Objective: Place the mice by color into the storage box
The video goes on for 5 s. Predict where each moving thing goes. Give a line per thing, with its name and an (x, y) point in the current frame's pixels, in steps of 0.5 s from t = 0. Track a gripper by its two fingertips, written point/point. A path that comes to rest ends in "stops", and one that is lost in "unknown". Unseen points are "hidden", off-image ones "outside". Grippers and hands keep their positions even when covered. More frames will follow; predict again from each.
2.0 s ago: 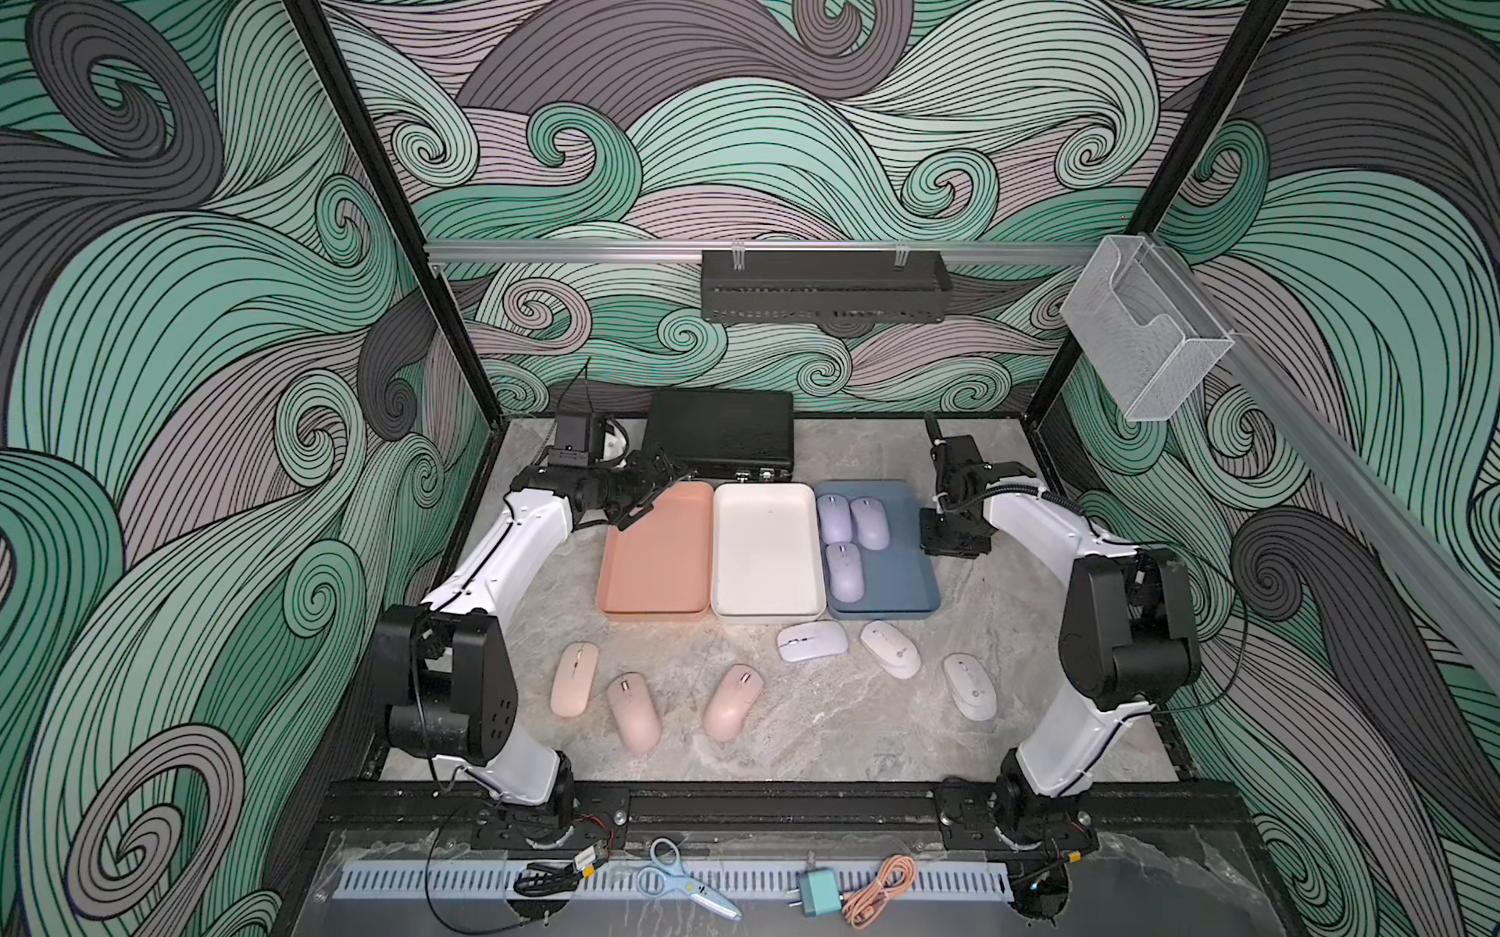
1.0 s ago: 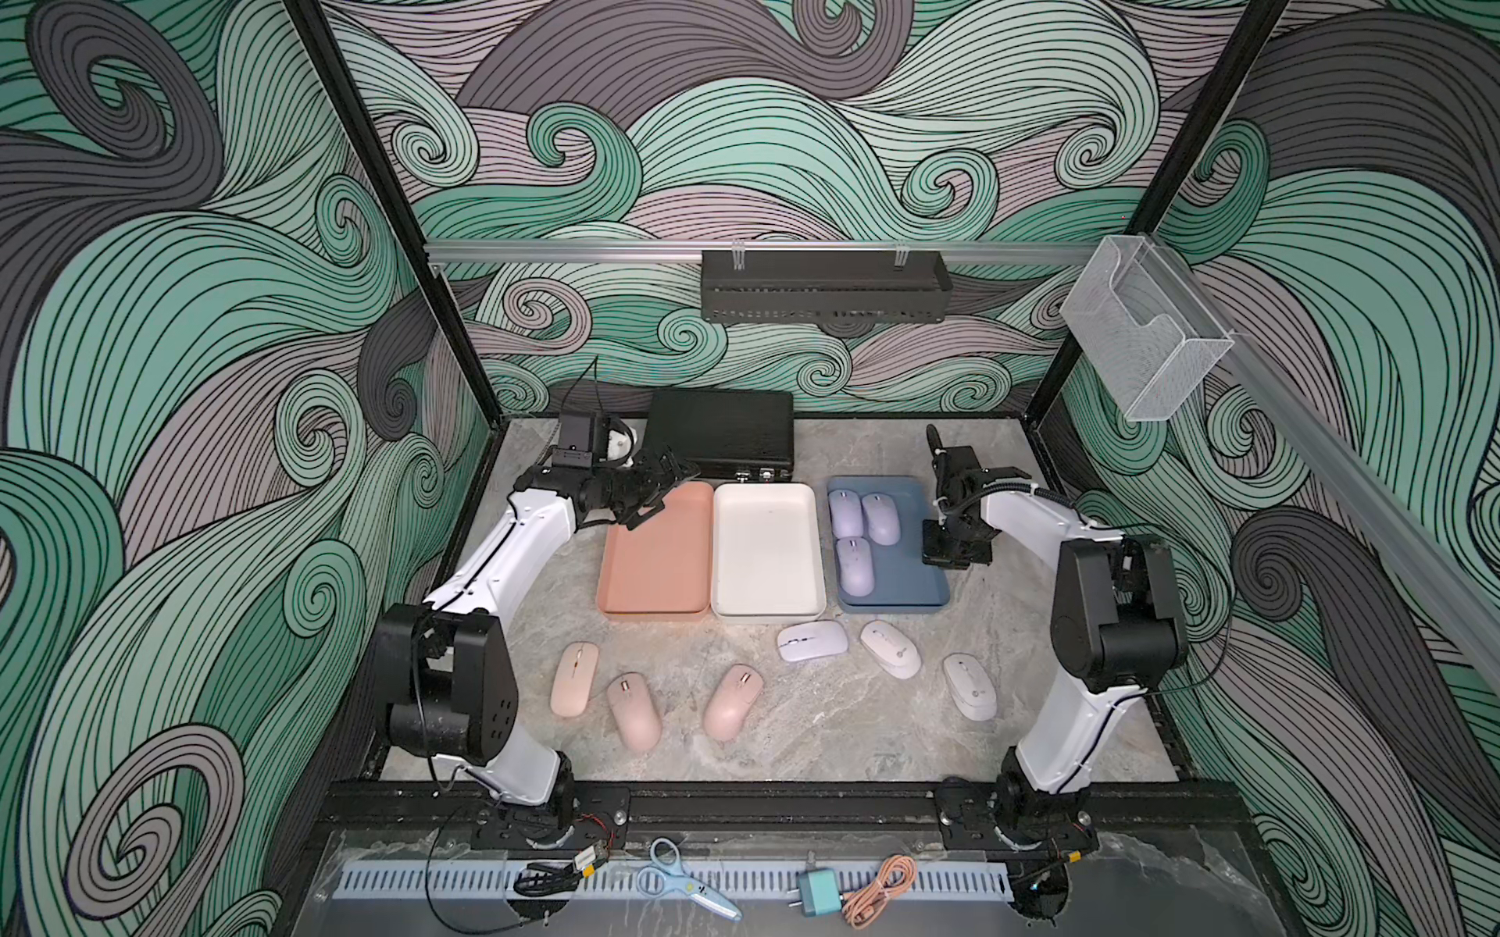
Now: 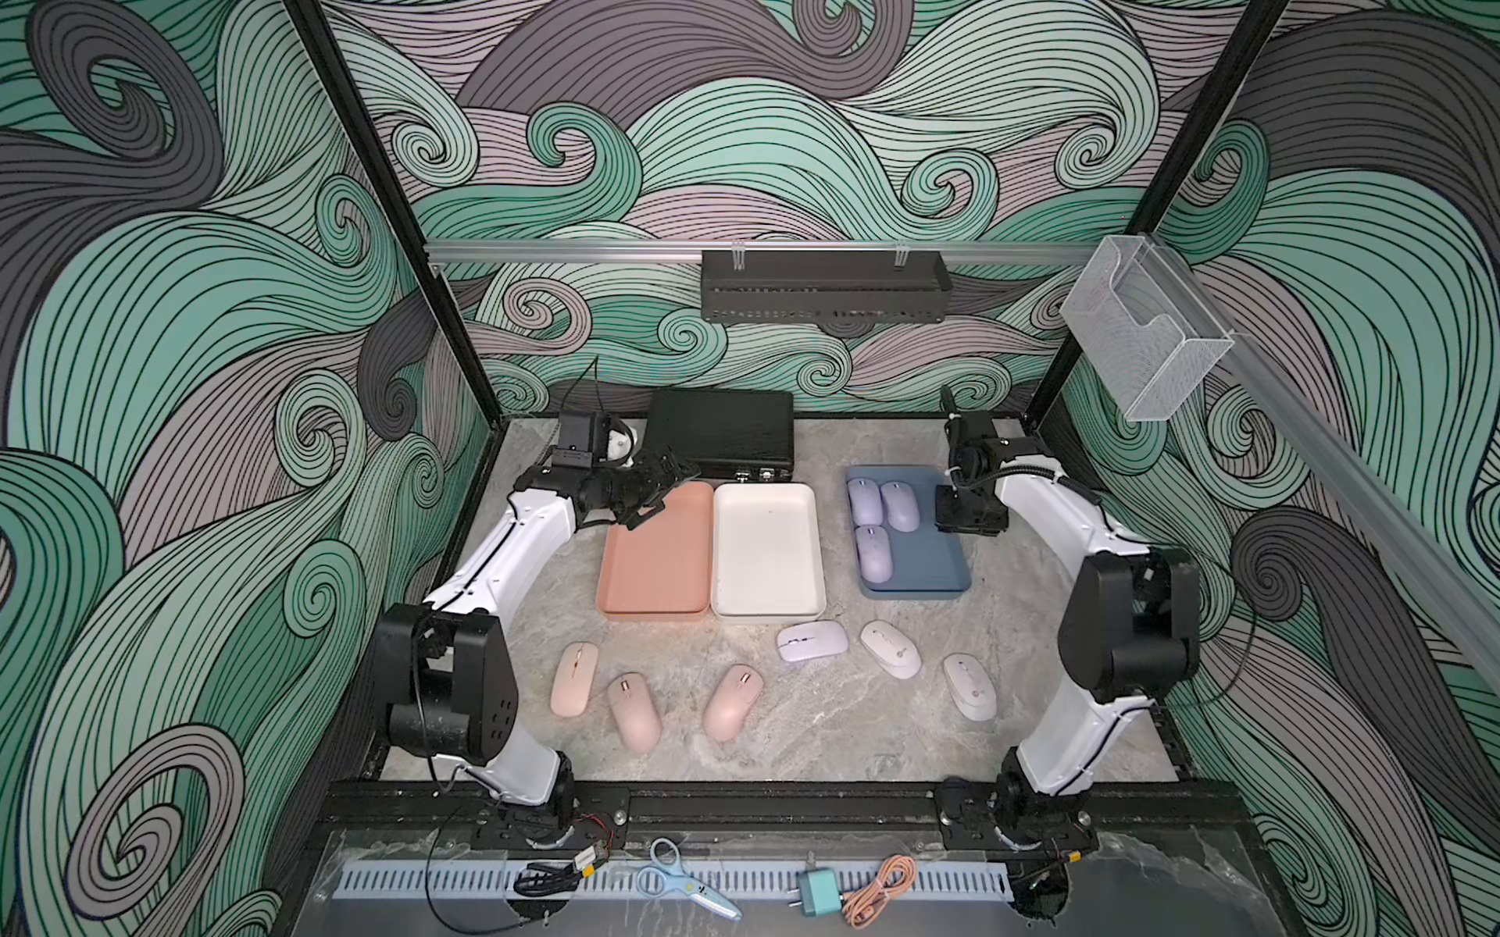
robot's left gripper: (666, 503)/(699, 471) (671, 515)/(704, 482) (682, 522)/(716, 490) (683, 522)/(717, 490) (683, 522)/(717, 490) (683, 522)/(717, 490) (717, 529)/(753, 501) stops
robot's right gripper: (945, 527)/(970, 529) (829, 554)/(852, 554) (818, 557)/(823, 557) (828, 552)/(829, 552) (844, 548)/(845, 548) (838, 543)/(858, 543) (879, 618)/(928, 613) (863, 654)/(913, 649) (865, 659)/(912, 653) (871, 659)/(906, 652) (872, 629)/(907, 625)

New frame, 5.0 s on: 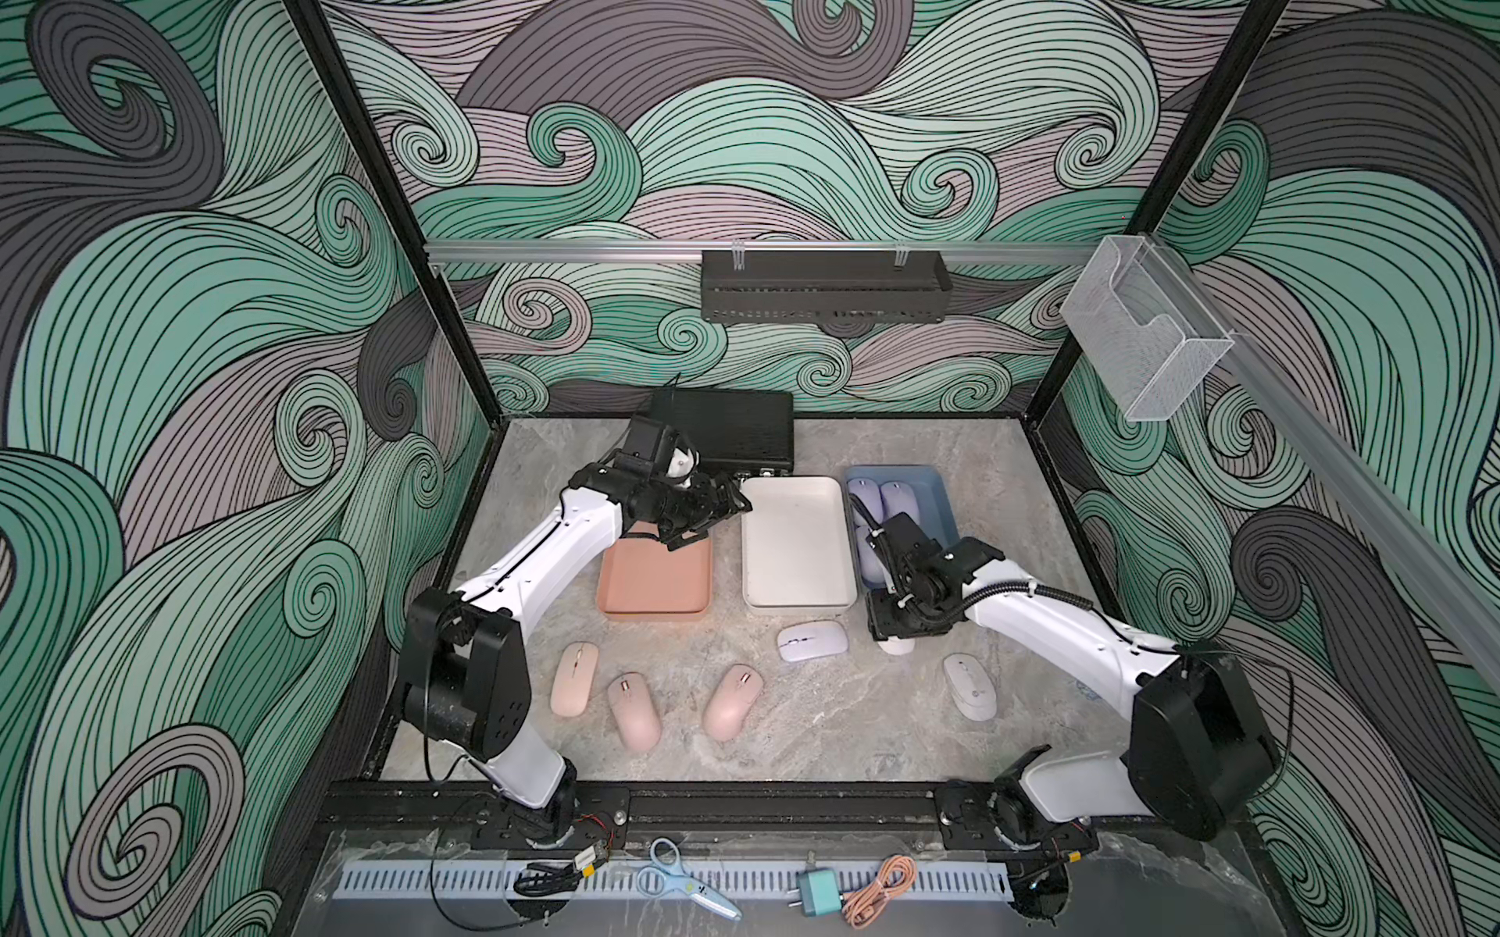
rounded white mouse: (893, 625) (792, 527) (776, 520) (766, 515) stops
robot's left gripper: (708, 532)/(749, 507) (650, 505)/(685, 472) (658, 502)/(690, 468) (660, 499)/(691, 465) (660, 500)/(691, 466) (661, 501)/(692, 467) (674, 504)/(705, 470) (733, 518)/(770, 498) (737, 523)/(776, 507) (749, 531)/(789, 516) (749, 531)/(789, 517)
robot's right gripper: (872, 629)/(907, 625) (776, 532)/(809, 531) (753, 524)/(783, 524) (755, 521)/(785, 521) (749, 525)/(783, 525) (748, 505)/(784, 506) (818, 514)/(863, 510) (919, 599)/(985, 599) (934, 639)/(999, 652) (936, 662)/(1000, 686) (919, 671)/(980, 697)

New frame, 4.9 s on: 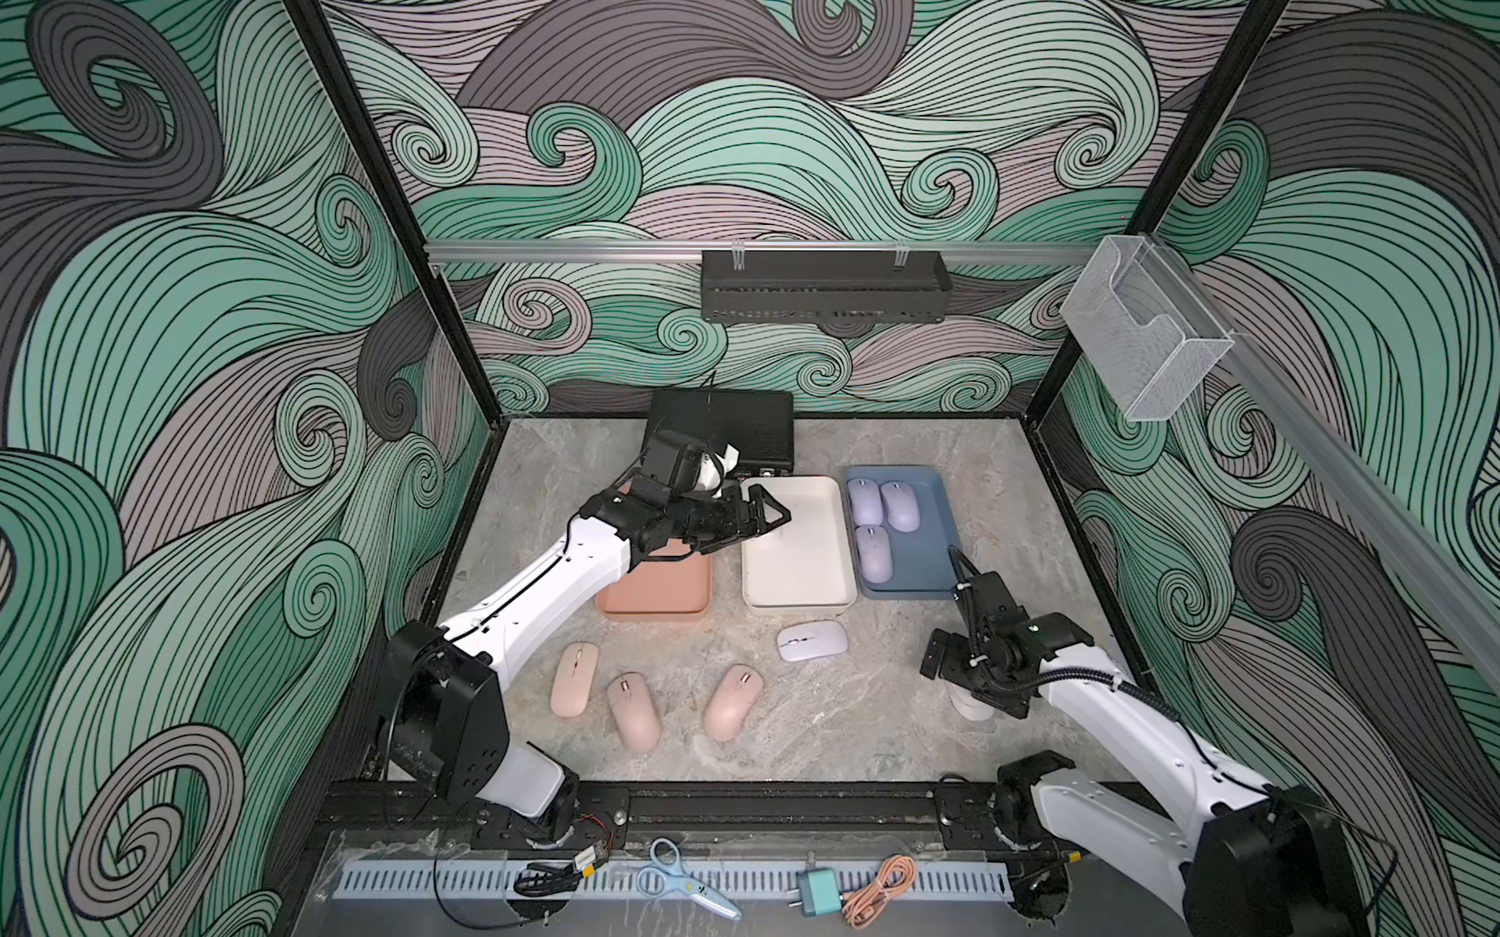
rounded white mouse: (970, 689) (949, 692) (935, 695) (922, 690) (916, 686) (895, 638) (825, 546) (801, 524) stops
robot's left gripper: (749, 532)/(789, 517) (748, 533)/(788, 519) (748, 532)/(789, 519) (748, 533)/(788, 520) (747, 533)/(787, 521) (738, 529)/(782, 517) (658, 500)/(701, 474) stops
robot's right gripper: (926, 669)/(987, 696) (905, 678)/(964, 699) (907, 686)/(970, 709) (882, 703)/(944, 715) (899, 694)/(935, 697) (885, 657)/(921, 660) (810, 555)/(843, 553) (788, 533)/(817, 531) (790, 529)/(818, 528) (784, 526)/(818, 526) (792, 512)/(827, 512)

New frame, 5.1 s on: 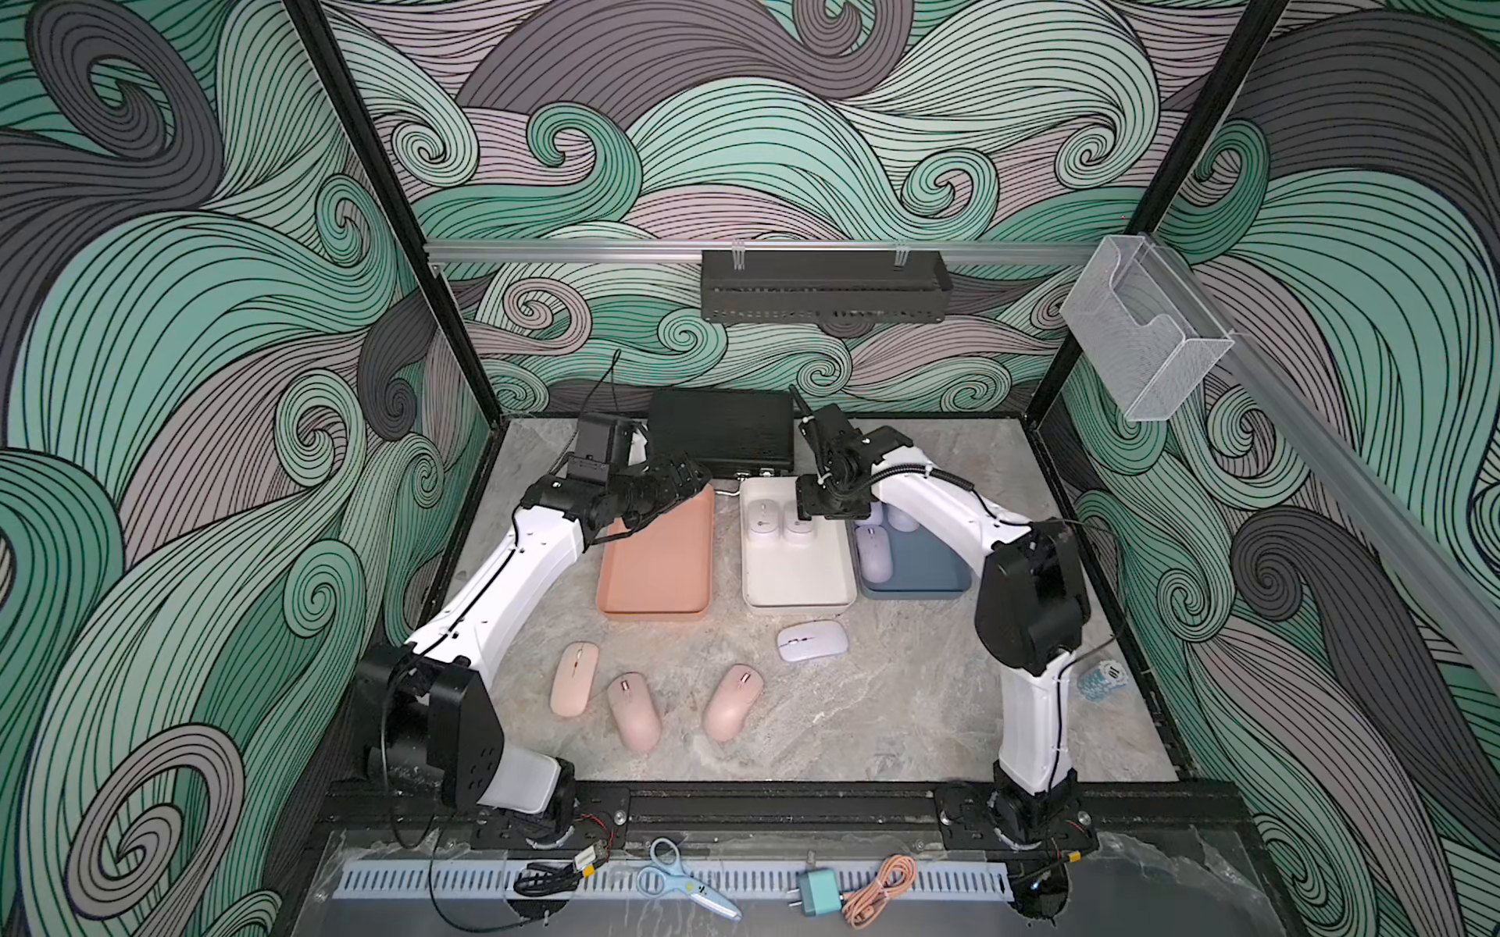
flat white mouse: (811, 640) (811, 640) hidden hidden (853, 644) (854, 644) (855, 644) (855, 644) (855, 647) (858, 675) (838, 681)
robot's left gripper: (669, 502)/(709, 476) (665, 508)/(704, 481) (637, 510)/(677, 481) (641, 511)/(679, 480) (645, 508)/(682, 477) (680, 521)/(719, 494) stops
robot's right gripper: (801, 512)/(838, 511) (791, 614)/(846, 595) (777, 645)/(829, 621) (786, 633)/(839, 612) (825, 645)/(884, 635) (865, 642)/(903, 642) (888, 662)/(897, 663) (863, 623)/(890, 627) (857, 613)/(895, 621) (875, 652)/(913, 657) (859, 700)/(896, 699)

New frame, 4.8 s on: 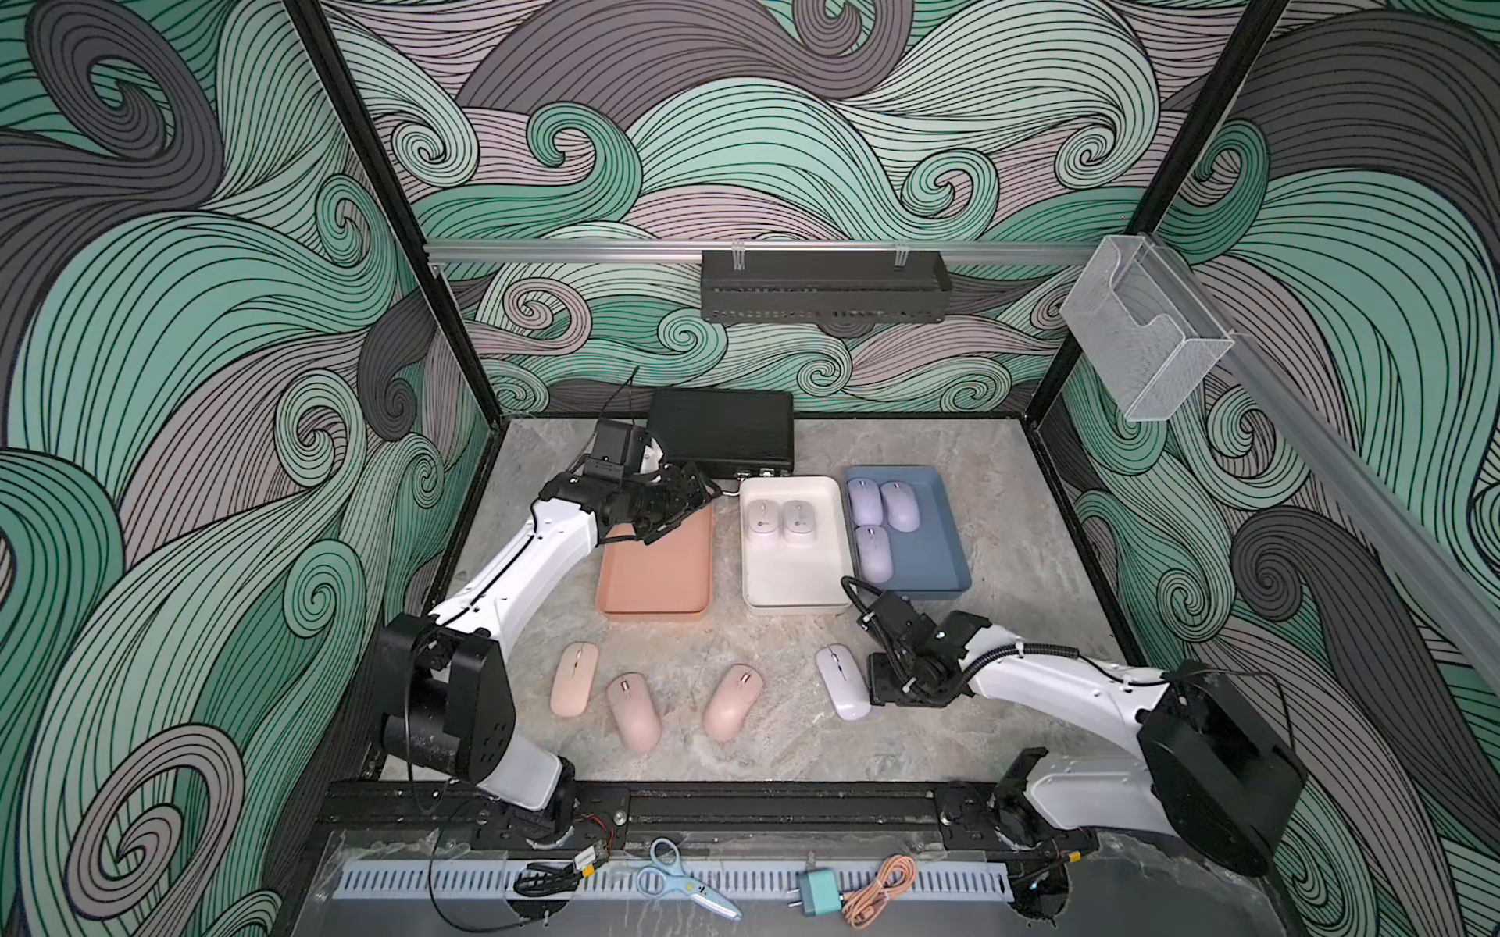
flat white mouse: (841, 682) (832, 679) (832, 682) (836, 676) (816, 636) (768, 562) (766, 570) stops
robot's left gripper: (682, 520)/(721, 493) (682, 519)/(720, 493) (688, 528)/(730, 502) (685, 528)/(728, 502) (658, 515)/(699, 486) (616, 509)/(651, 473) stops
robot's right gripper: (872, 691)/(910, 693) (846, 679)/(894, 679) (818, 675)/(867, 673) (819, 676)/(851, 675) (809, 638)/(843, 635) (749, 550)/(780, 548) (753, 575)/(783, 574) (746, 575)/(782, 575) (772, 531)/(799, 530) (841, 547)/(870, 545) (850, 575)/(865, 573)

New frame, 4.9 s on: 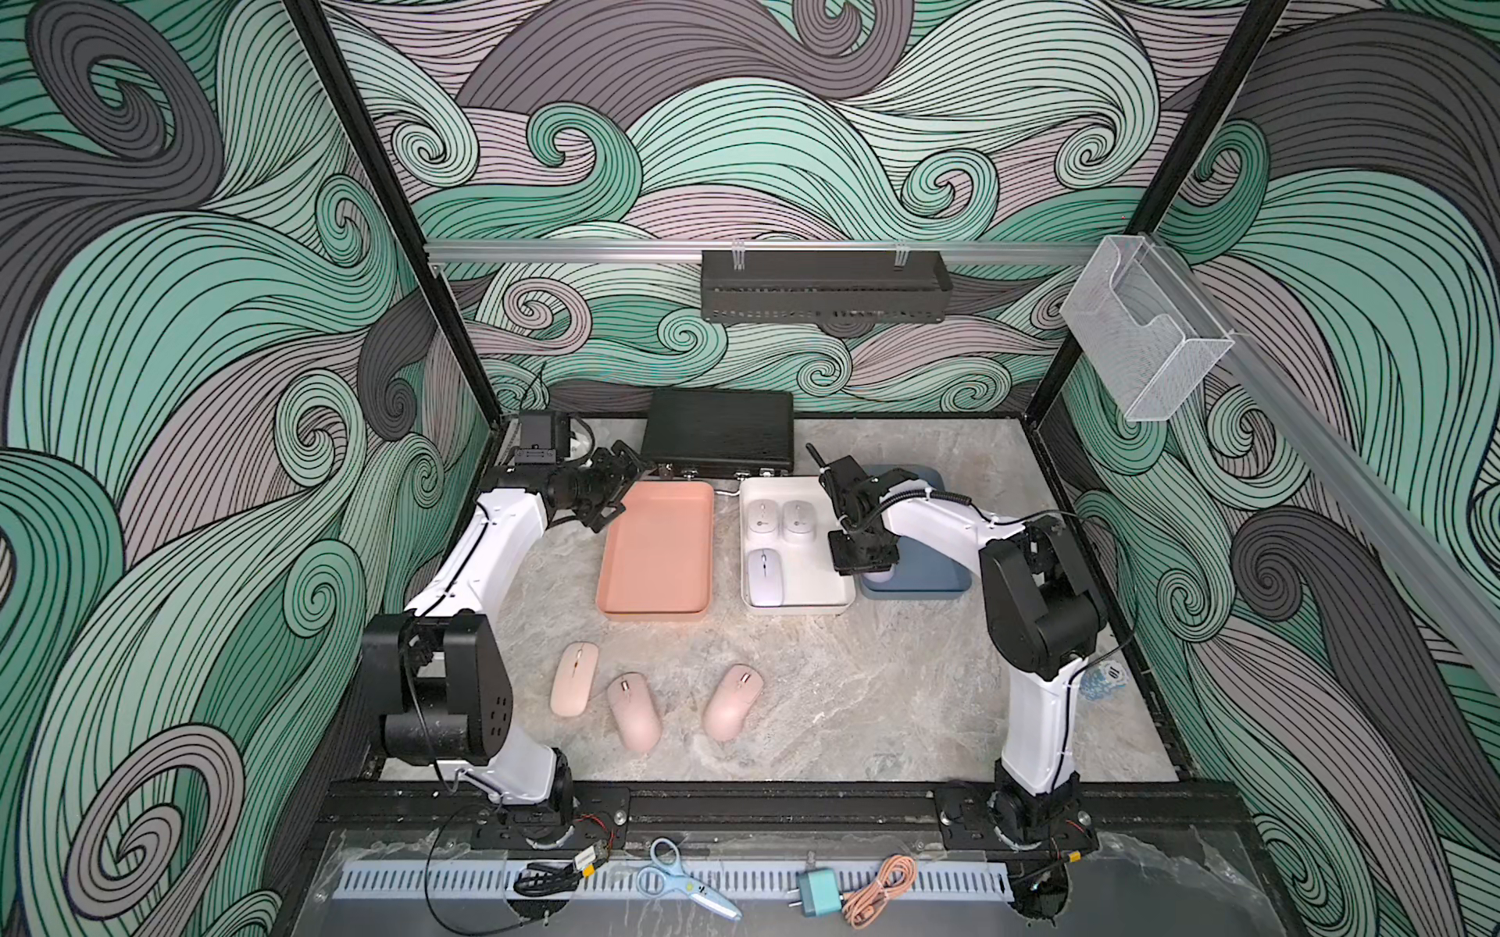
blue tray: (909, 529) (923, 534) (936, 539) stops
purple mouse: (877, 553) hidden hidden hidden hidden (914, 562) stops
white tray: (797, 541) (813, 544) (829, 546) (841, 548) stops
rounded white mouse: (764, 518) (779, 520) (794, 523) (806, 525) stops
rounded white mouse: (799, 520) (815, 523) (831, 525) (844, 527) stops
flat white mouse: (766, 576) (781, 578) (795, 580) stops
pink tray: (656, 548) (656, 548) (656, 548) (659, 548) (676, 548) (692, 548) (716, 552) (729, 556) stops
robot's left gripper: (625, 505)/(653, 467) (625, 504)/(654, 466) (629, 505)/(657, 467) (685, 538)/(718, 515) (705, 563)/(724, 560) (731, 563)/(732, 563) (768, 565)/(770, 564) (786, 568)/(802, 564) (749, 506)/(792, 499) (537, 499)/(599, 468) (508, 529)/(556, 484)
robot's right gripper: (846, 571)/(866, 569) (862, 576)/(866, 575) (886, 583)/(887, 583) (883, 577)/(916, 577) (889, 563)/(930, 566) (896, 576)/(937, 579) (897, 577)/(939, 580) (901, 579)/(943, 582) (896, 591)/(939, 595) (799, 662)/(852, 654) (699, 688)/(760, 672)

